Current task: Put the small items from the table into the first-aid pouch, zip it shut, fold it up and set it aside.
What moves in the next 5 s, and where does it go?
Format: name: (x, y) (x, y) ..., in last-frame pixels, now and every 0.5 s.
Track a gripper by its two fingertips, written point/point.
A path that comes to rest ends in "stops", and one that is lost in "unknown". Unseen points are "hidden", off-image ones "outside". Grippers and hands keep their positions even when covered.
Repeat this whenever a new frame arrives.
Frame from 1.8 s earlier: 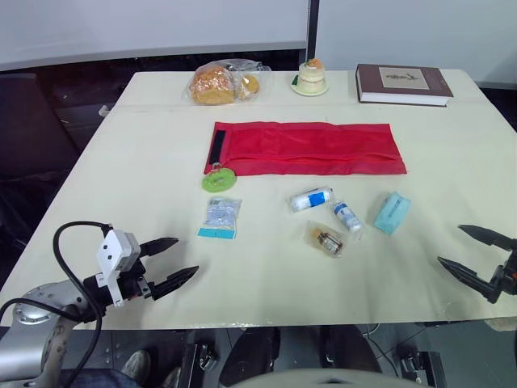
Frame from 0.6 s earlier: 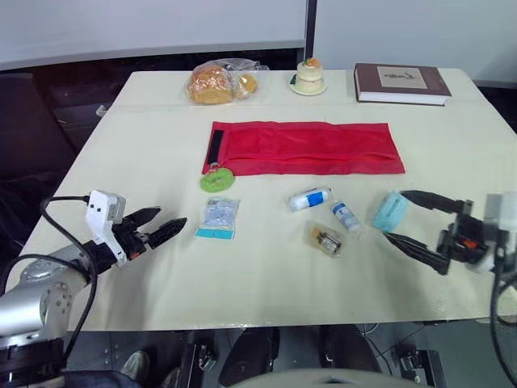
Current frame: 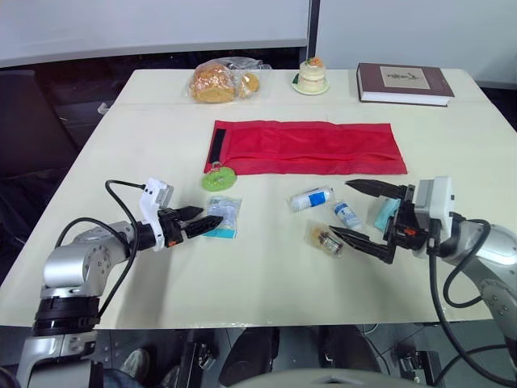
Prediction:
red first-aid pouch: (304, 149) (304, 149) (304, 149) (296, 147) (296, 147) (296, 147) (298, 146) (299, 145) (300, 146) (326, 153) (342, 158)
clear packet with blue strip: (220, 218) (227, 218) (270, 159) (311, 166) (313, 170) (315, 174) (318, 177) (321, 180) (321, 180) (303, 182) (290, 183)
left gripper: (204, 209)/(224, 217) (216, 217)/(218, 217) (255, 159)/(258, 161) (295, 162)/(297, 164) (287, 162)/(293, 167) (279, 161)/(289, 169) (251, 153)/(262, 165) (228, 148)/(238, 161) (230, 151)/(234, 156) (254, 161)/(257, 164) (273, 170)/(275, 173)
right gripper: (344, 182)/(328, 226) (344, 181)/(326, 225) (335, 163)/(310, 190) (305, 150)/(303, 152) (312, 156)/(310, 159) (319, 163)/(317, 166) (322, 167)/(320, 169) (325, 169)/(324, 172) (325, 169)/(323, 172) (307, 171)/(306, 174) (295, 172)/(293, 175)

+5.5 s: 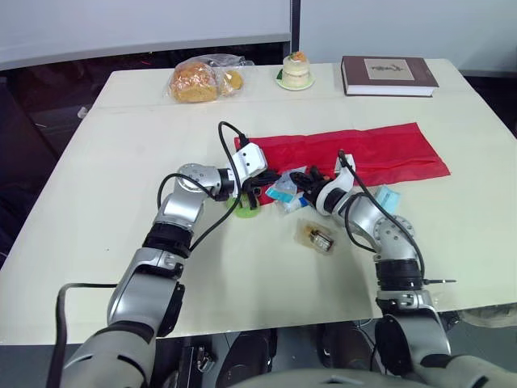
red first-aid pouch: (339, 160) (341, 157) (344, 155) (344, 153) (341, 153) (339, 154) (339, 153) (338, 152) (337, 152) (331, 154) (322, 158)
clear packet with blue strip: (287, 184) (290, 177) (292, 171) (291, 165) (286, 167) (284, 169) (283, 167) (282, 162) (280, 158) (272, 158) (260, 161)
left gripper: (279, 174)/(282, 176) (285, 175)/(288, 178) (294, 174)/(297, 176) (296, 170)/(299, 172) (290, 170)/(292, 173) (286, 173)/(288, 175) (285, 172)/(288, 175) (285, 171)/(288, 173) (285, 169)/(288, 171) (276, 169)/(278, 171) (260, 170)/(262, 173)
right gripper: (292, 172)/(289, 175) (293, 167)/(291, 170) (301, 164)/(298, 166) (302, 161)/(299, 164) (295, 163)/(291, 166) (289, 169)/(286, 172) (288, 171)/(285, 174) (286, 167)/(283, 170) (284, 163)/(281, 166) (304, 165)/(300, 171) (340, 171)/(333, 180)

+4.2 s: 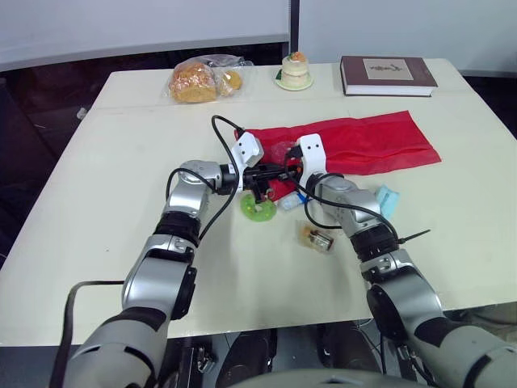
red first-aid pouch: (336, 151) (327, 156) (318, 160) (302, 163) (296, 164) (302, 164) (303, 163) (303, 163) (301, 163) stops
clear packet with blue strip: (279, 157) (267, 159) (255, 162) (237, 164) (229, 165) hidden hidden hidden hidden hidden hidden
white bandage roll with blue label: (297, 198) (300, 200) (302, 201) (303, 202) (306, 202) stops
left gripper: (285, 168)/(288, 171) (269, 169)/(272, 172) (254, 171)/(256, 173) (234, 171)/(237, 176) (234, 169)/(240, 186) (272, 158)/(282, 186) (289, 154)/(303, 177) (292, 162)/(298, 168) stops
right gripper: (283, 162)/(280, 165) (319, 167)/(313, 174) (355, 173)/(346, 184) (412, 185)/(384, 210) (421, 186)/(392, 213) (407, 180)/(376, 205) (406, 172)/(372, 196) (412, 176)/(379, 201) (438, 178)/(410, 211) (460, 169)/(443, 213) (401, 169)/(395, 211)

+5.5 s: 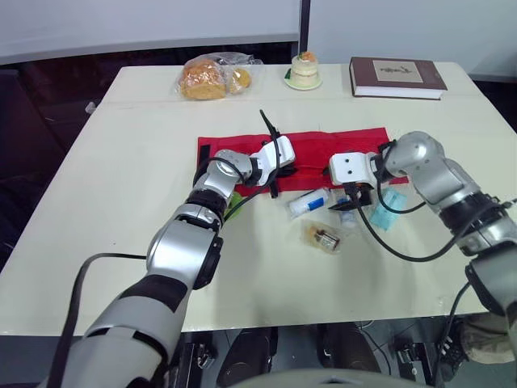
white bandage roll with blue label: (309, 202) (307, 203) (303, 202) (310, 198) (311, 191) (311, 183) (311, 175) (311, 170) (312, 176) (312, 172) (312, 168)
right gripper: (323, 172)/(328, 209) (323, 183)/(330, 212) (325, 194)/(326, 200) (331, 197)/(330, 204) (328, 197)/(327, 203) (323, 195)/(321, 200) (317, 194)/(315, 198) (311, 190)/(309, 193) (316, 195)/(313, 198) (317, 189)/(314, 193) (318, 184)/(315, 187)

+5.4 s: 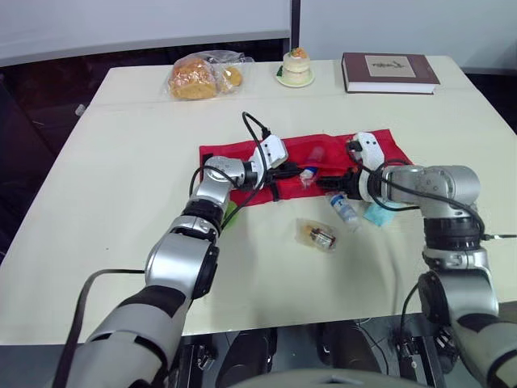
white bandage roll with blue label: (312, 165) (310, 166) (306, 166) (300, 164) (298, 163) (300, 165) (302, 166) (303, 167) stops
small wrapped blue-and-white bottle: (344, 210) (342, 209) (341, 209) (341, 210) (340, 210) (342, 212) (345, 214) (348, 216) (349, 216) (353, 215) (355, 215)
right gripper: (318, 179)/(316, 183) (317, 175)/(314, 178) (310, 172)/(308, 175) (303, 171)/(301, 174) (317, 170)/(314, 173) (386, 177)/(374, 201) (432, 192)/(413, 228) (443, 209)/(421, 243) (378, 211)/(354, 234) (361, 214)/(353, 220) (362, 215)/(358, 218)

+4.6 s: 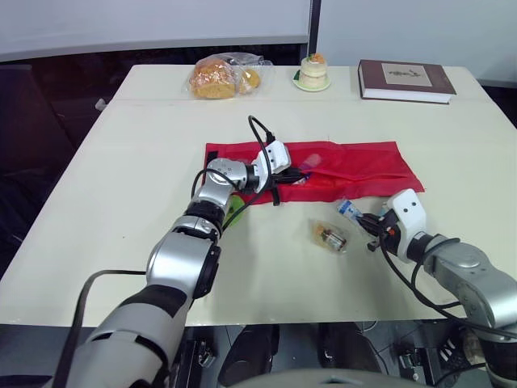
red first-aid pouch: (311, 172) (312, 171) (321, 176) (329, 181) (333, 183) (333, 183) (332, 182) (332, 182) (331, 181) (328, 181) (322, 180)
white bandage roll with blue label: (306, 167) (307, 167) (311, 170) (316, 173) (316, 174) (316, 174) (314, 172) (314, 172) (312, 172) (309, 172) (305, 171)
small wrapped blue-and-white bottle: (354, 214) (355, 215) (347, 200) (339, 185) (333, 178) (333, 182) (336, 192) (331, 182) (328, 175) (325, 172) (319, 171)
left gripper: (305, 173)/(308, 175) (307, 174)/(309, 176) (315, 179)/(317, 181) (322, 183)/(325, 186) (325, 185)/(327, 188) (324, 183)/(326, 185) (325, 179)/(328, 182) (324, 180)/(327, 182) (323, 181)/(326, 183) (319, 180)/(321, 182) (310, 176)/(313, 179)
right gripper: (360, 214)/(356, 217) (362, 215)/(358, 218) (351, 201)/(347, 204) (340, 187)/(336, 191) (333, 183)/(329, 186) (334, 188)/(331, 191) (344, 197)/(340, 201) (342, 192)/(333, 196) (343, 184)/(323, 190) (374, 192)/(347, 212) (456, 203)/(439, 245)

